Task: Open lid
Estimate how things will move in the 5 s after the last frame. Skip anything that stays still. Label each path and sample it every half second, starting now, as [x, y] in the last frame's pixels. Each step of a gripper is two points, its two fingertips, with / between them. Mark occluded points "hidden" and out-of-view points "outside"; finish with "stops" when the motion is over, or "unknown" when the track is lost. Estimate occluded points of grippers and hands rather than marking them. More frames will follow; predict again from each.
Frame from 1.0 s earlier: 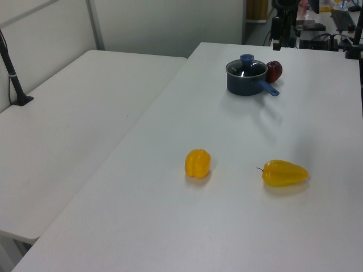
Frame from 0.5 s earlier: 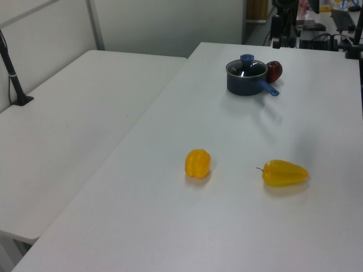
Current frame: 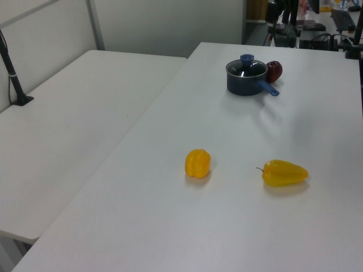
glass lid with blue knob: [247, 67] [247, 67] [247, 67] [247, 67] [247, 66] [247, 58] [243, 52] [226, 69] [219, 92] [215, 116] [211, 130]
robot gripper: [270, 26]/[285, 23] [255, 37]/[271, 30] [244, 54]/[258, 47] [241, 62]/[255, 55] [243, 62]/[253, 57] [243, 53]/[253, 47] [238, 47]/[249, 42] [221, 63]/[233, 58] [213, 86]/[225, 80] [209, 112]/[220, 105] [205, 126]/[217, 118]

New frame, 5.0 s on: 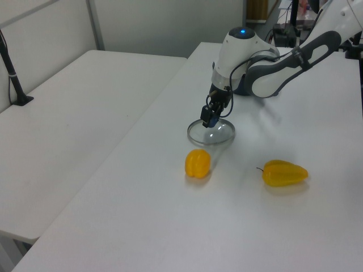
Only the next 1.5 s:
robot gripper: [205, 126]/[217, 118] [204, 126]/[218, 117] [210, 113]/[225, 104] [225, 97]/[240, 90]

